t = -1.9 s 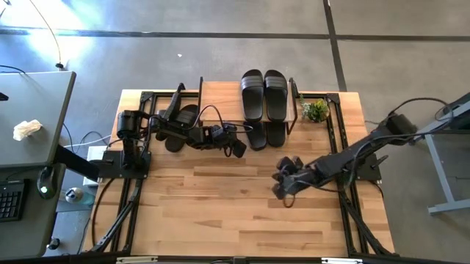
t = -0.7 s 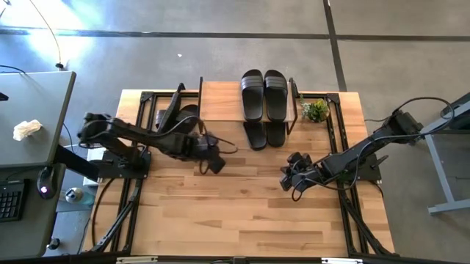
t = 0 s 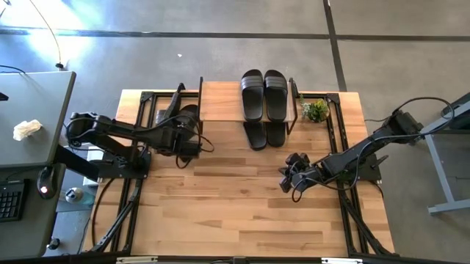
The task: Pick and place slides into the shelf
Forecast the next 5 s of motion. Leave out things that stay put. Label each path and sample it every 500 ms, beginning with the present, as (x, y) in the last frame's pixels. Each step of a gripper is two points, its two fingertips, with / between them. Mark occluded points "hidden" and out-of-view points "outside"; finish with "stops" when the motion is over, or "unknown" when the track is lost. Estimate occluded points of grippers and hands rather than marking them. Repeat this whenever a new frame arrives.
robot's left gripper: (179, 133)/(183, 138) (180, 129)/(182, 134) (180, 128)/(182, 134) (179, 124)/(181, 130) (179, 117)/(181, 123) (181, 116)/(183, 121) (183, 120)/(183, 120) (180, 130)/(180, 130) (183, 133)/(183, 133) (180, 140)/(180, 140) (181, 149)/(181, 149)

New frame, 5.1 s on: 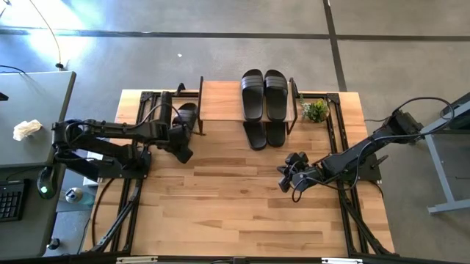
black slide with striped strap: (183, 127) (182, 144) (185, 161) (185, 166) (185, 166) (185, 166) (185, 166) (185, 166) (185, 167) (186, 168) (187, 171)
black slide with striped strap: (162, 120) (165, 126) (177, 131) stops
robot's left gripper: (182, 151)/(182, 151) (184, 168)/(184, 168) (187, 189)/(187, 189) (186, 208)/(186, 208) (188, 179)/(188, 179) (181, 168)/(182, 173) (182, 164)/(184, 173) (185, 161)/(186, 167) (184, 150)/(187, 156) (186, 150)/(187, 153) (189, 157)/(189, 158)

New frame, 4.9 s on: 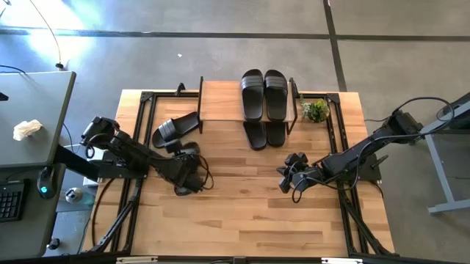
black slide with striped strap: (187, 169) (190, 179) (192, 184) (193, 185) stops
robot's left gripper: (187, 156)/(187, 156) (190, 168)/(191, 168) (194, 175)/(194, 175) (195, 177)/(196, 179) (195, 176)/(199, 184) (193, 182)/(198, 191) (196, 165)/(201, 172) (182, 128)/(186, 130) (179, 122)/(181, 122) (174, 119)/(174, 119) (174, 125)/(174, 125)

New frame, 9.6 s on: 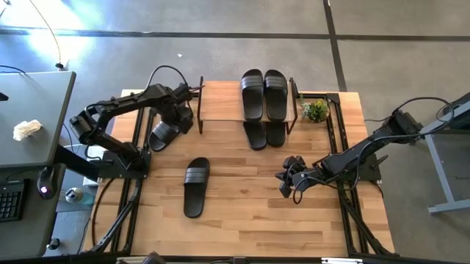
black slide with striped strap: (170, 129) (170, 129) (170, 129) (170, 129) (171, 129) (172, 128) (172, 128) (172, 128) (161, 131) (164, 139) (166, 144)
robot's left gripper: (175, 125)/(175, 125) (169, 129)/(169, 129) (155, 120)/(155, 120) (157, 131)/(157, 131) (161, 141)/(161, 141) (166, 146)/(166, 146) (165, 145)/(165, 145) (163, 154)/(163, 154) (167, 158)/(167, 158) (170, 164)/(170, 164) (185, 166)/(185, 166)

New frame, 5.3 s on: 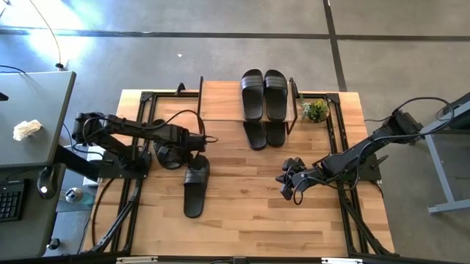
robot's left gripper: (187, 165)/(187, 165) (180, 150)/(180, 150) (169, 134)/(169, 134) (163, 140)/(164, 141) (163, 135)/(170, 138) (164, 138)/(171, 141) (164, 142)/(170, 144) (163, 140)/(169, 142) (164, 144)/(170, 146) (167, 149)/(173, 151) (171, 150)/(172, 150)

